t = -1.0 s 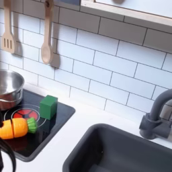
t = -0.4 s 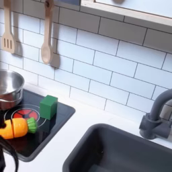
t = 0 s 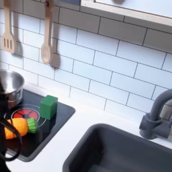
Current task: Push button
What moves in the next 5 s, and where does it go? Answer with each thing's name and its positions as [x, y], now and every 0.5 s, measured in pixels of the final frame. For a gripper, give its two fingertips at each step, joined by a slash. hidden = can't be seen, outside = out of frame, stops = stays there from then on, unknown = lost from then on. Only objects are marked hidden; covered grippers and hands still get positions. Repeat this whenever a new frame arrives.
black robot gripper: outside outside outside [1, 86]/[6, 88] [6, 68]/[12, 70] [7, 47]/[14, 48] [5, 29]/[11, 30] [4, 16]/[10, 17] outside outside outside

